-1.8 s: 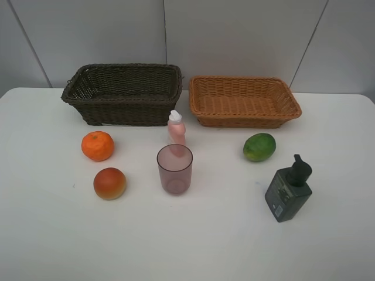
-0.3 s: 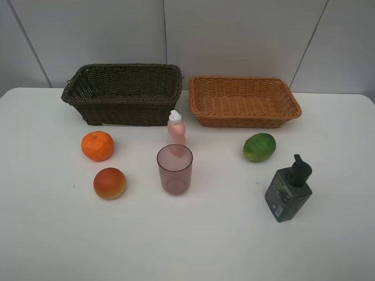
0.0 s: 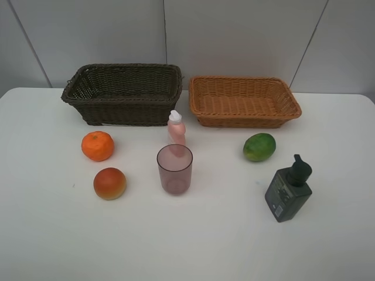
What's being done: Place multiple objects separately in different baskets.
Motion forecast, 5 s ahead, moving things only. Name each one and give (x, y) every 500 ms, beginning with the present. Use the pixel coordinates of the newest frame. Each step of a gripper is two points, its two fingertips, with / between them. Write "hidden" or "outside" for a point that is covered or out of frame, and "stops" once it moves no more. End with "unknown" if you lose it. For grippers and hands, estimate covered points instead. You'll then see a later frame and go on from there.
black robot gripper: outside outside outside outside outside outside (315, 133)/(366, 131) (298, 152)/(348, 149) (283, 166)/(332, 159) (279, 170)/(327, 162) (276, 174)/(323, 166)

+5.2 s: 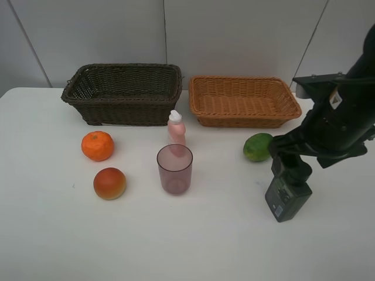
dark pump bottle: (289, 191) (289, 191) (289, 191) (289, 191) (289, 191) (289, 191) (291, 190) (294, 171) (284, 118) (226, 70) (176, 49)
black robot gripper: (275, 176)/(322, 167) (270, 186)/(316, 177) (267, 193)/(312, 184) (265, 197)/(308, 187) (272, 196)/(300, 190) (277, 196)/(296, 191) (279, 195)/(298, 190) (282, 176)/(302, 172) (271, 123)/(292, 119) (214, 73)/(233, 73) (166, 52)/(183, 52)

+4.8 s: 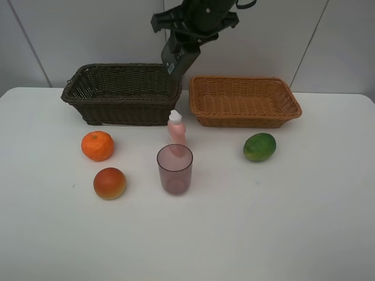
dark pump bottle: (182, 50) (163, 48) (154, 61) (155, 74) (154, 80) (154, 86) (154, 91) stops
black robot gripper: (172, 53)/(189, 53) (154, 49)/(169, 51) (144, 63)/(159, 65) (145, 75)/(160, 77) (143, 72)/(158, 75) (140, 69)/(155, 73) (139, 63)/(154, 68) (150, 34)/(164, 34) (172, 28)/(190, 22) (209, 58)/(233, 52) (230, 91)/(262, 89)

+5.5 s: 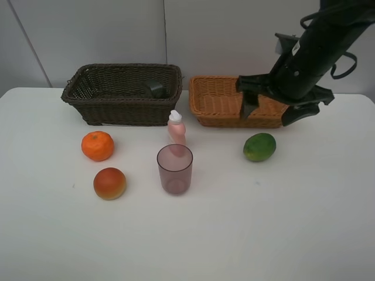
black robot gripper: (243, 120)/(284, 125) (241, 128)/(281, 141) (243, 125)/(278, 146) (241, 130)/(276, 151) (242, 134)/(276, 153) (241, 139)/(274, 157) (240, 143)/(272, 160) (241, 145)/(271, 161) (242, 148)/(270, 161) (243, 149)/(272, 160) (245, 150)/(274, 159)

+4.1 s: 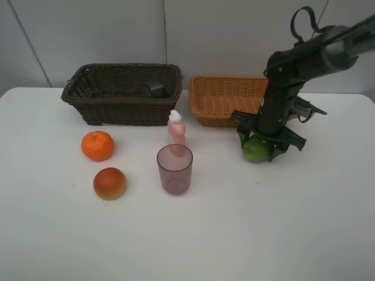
green mango: (258, 147) (260, 147) (261, 148) (263, 138) (265, 119) (267, 99) (266, 88) (265, 78) (261, 87) (258, 91) (245, 97)
black robot gripper: (243, 148)/(270, 161) (244, 149)/(272, 160) (245, 150)/(274, 159) (246, 141)/(276, 147) (248, 123)/(278, 126) (250, 104)/(280, 104) (251, 93)/(278, 92) (252, 82)/(275, 81) (250, 90)/(271, 89) (247, 93)/(268, 93) (244, 94)/(264, 91)

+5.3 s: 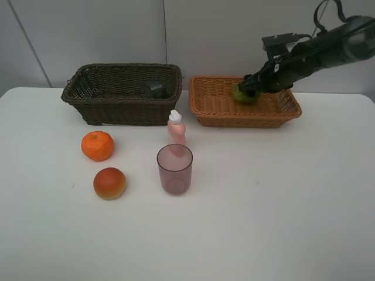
black robot gripper: (244, 93)/(264, 91) (253, 81)/(277, 77) (252, 73)/(284, 67) (221, 84)/(255, 75) (188, 97)/(222, 85) (171, 104)/(205, 92) (161, 121)/(193, 107) (162, 128)/(193, 112) (164, 134)/(193, 116) stops

